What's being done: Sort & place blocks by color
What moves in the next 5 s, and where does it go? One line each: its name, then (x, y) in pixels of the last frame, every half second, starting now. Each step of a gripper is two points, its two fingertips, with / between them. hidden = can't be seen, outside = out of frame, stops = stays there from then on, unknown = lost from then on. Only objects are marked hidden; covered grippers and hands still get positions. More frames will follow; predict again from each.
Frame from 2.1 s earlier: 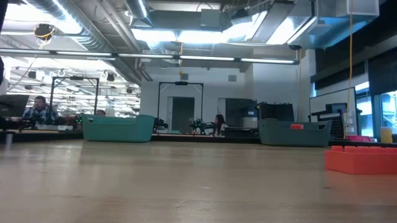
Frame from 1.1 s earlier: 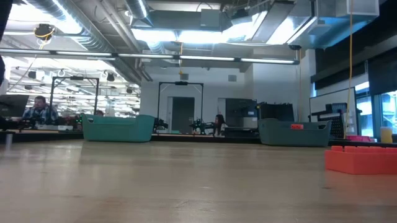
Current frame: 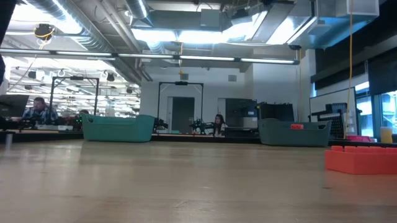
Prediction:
dark blue block: hidden hidden (208, 22) (181, 38) (153, 63) (132, 88) (124, 115) hidden hidden hidden (127, 125)
robot's left gripper: outside (245, 4)/(240, 10) (207, 17)/(204, 21) (184, 34)/(182, 36) (150, 58)/(151, 59) (130, 88)/(132, 89) (120, 118)/(122, 120) (113, 126)/(115, 128) (116, 127)/(120, 129) (122, 125)/(125, 129) (136, 100)/(139, 104)
robot's right gripper: outside outside outside/(282, 10) stops

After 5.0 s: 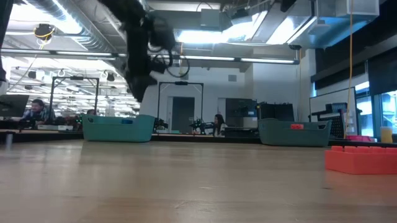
red block: (363, 160) (363, 160) (363, 160) (363, 160) (363, 160) (360, 160) (335, 141) (293, 103) (285, 94) (276, 84) (276, 88)
robot's left gripper: (136, 100)/(139, 104) (139, 52)/(139, 46) (129, 13)/(130, 4) (124, 15)/(124, 7) (121, 16)/(120, 9) (121, 16)/(120, 9) (120, 17)/(119, 9) (113, 20)/(111, 13) (112, 20)/(108, 14) (111, 19)/(108, 13) (142, 10)/(144, 7)
robot's right gripper: outside/(284, 11) outside/(300, 14) (348, 25)/(316, 47) (368, 52)/(320, 80) (391, 162)/(335, 164) (364, 171)/(338, 170) (344, 155)/(324, 157) (285, 100)/(277, 105) (265, 75)/(265, 78) (260, 71)/(264, 73) (269, 87)/(274, 87)

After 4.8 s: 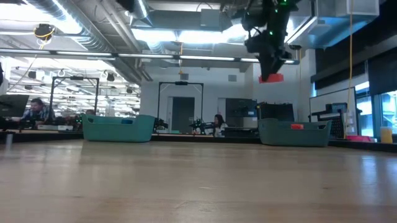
red block: (271, 78) (283, 104) (289, 122) (290, 124) hidden hidden hidden hidden hidden hidden hidden
robot's left gripper: (132, 13)/(132, 7) (144, 13)/(147, 10) (144, 14)/(148, 10) (144, 14)/(148, 10) (144, 14)/(148, 10) (124, 18)/(125, 10) (64, 29)/(55, 16) (16, 76)/outside outside outside outside
robot's right gripper: (263, 81)/(268, 81) (274, 104)/(279, 105) (278, 123)/(283, 123) (278, 125)/(284, 126) (275, 124)/(282, 125) (266, 102)/(266, 102) (249, 64)/(249, 64) (242, 36)/(242, 36) stops

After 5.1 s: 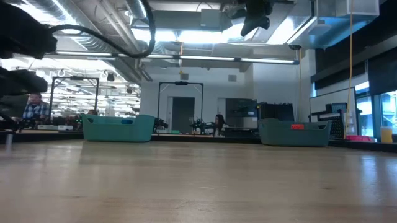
blue block: hidden (3, 149) (37, 130) (72, 110) (102, 95) (109, 99) (113, 101) hidden hidden hidden hidden
robot's left gripper: outside outside outside (36, 148)/(27, 151) (107, 95)/(111, 94) (113, 92)/(120, 92) (112, 113)/(119, 113) (112, 132)/(119, 132) (111, 132)/(123, 133) (125, 102)/(136, 98) (130, 42)/(134, 34)
robot's right gripper: (242, 35)/(242, 35) (242, 35)/(242, 35) (243, 35)/(243, 35) (242, 35)/(242, 35) (244, 28)/(244, 28) (244, 28)/(244, 28) (244, 28)/(244, 28) (244, 28)/(244, 28) (244, 28)/(244, 28) (257, 7)/(257, 7) outside

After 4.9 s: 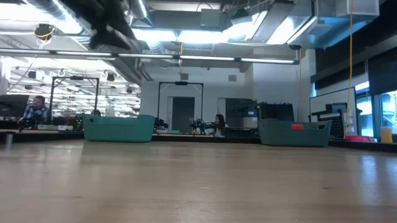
robot's left gripper: (132, 52)/(138, 43) (118, 5)/(118, 5) outside outside outside (108, 35)/(108, 35) (112, 67)/(112, 67) (112, 70)/(112, 70) stops
robot's right gripper: outside outside outside outside outside (324, 15)/(324, 15) (315, 51)/(315, 51) stops

